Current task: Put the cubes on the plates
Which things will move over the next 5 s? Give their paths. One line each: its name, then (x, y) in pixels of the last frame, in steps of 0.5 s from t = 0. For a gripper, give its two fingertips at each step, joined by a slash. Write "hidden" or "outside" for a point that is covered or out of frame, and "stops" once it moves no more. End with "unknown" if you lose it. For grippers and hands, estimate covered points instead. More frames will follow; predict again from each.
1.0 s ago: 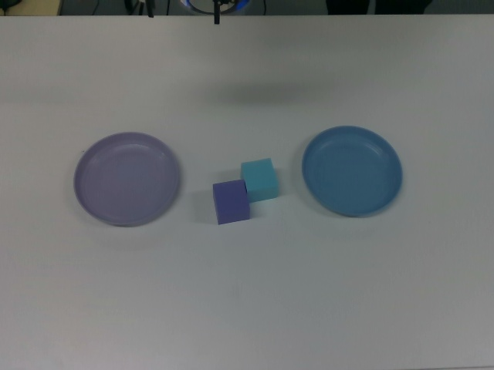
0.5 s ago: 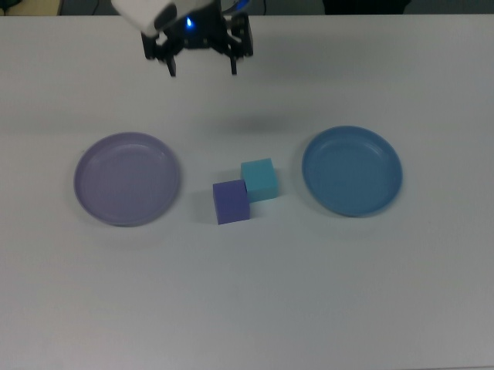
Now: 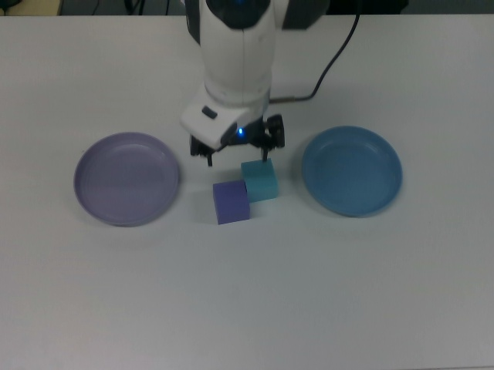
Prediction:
purple cube: (232, 202) (230, 203) (216, 199) (168, 186) (136, 178) (127, 171) stops
teal cube: (260, 180) (259, 180) (259, 176) (259, 176) (259, 176) (259, 176) (259, 176) (249, 181) (253, 185) (253, 187) (292, 170)
gripper: (213, 160)/(262, 155) (203, 200)/(249, 200) (212, 210)/(241, 210) (146, 182)/(178, 188) (119, 172)/(148, 180) (110, 161)/(157, 174) (243, 139)/(290, 145) (235, 160)/(278, 168) (229, 166)/(272, 175) (232, 188)/(270, 196) (266, 173)/(297, 178)

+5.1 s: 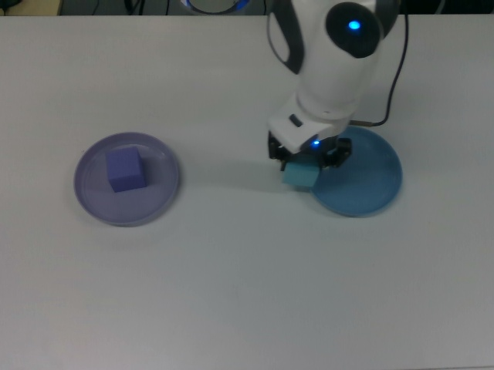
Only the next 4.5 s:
teal cube: (303, 166) (340, 156) (333, 162) stops
gripper: (281, 170)/(312, 174) (326, 158)/(355, 161) (310, 146)/(357, 152) (199, 61)/(255, 69) (184, 45)/(241, 53) (175, 44)/(233, 50) stops

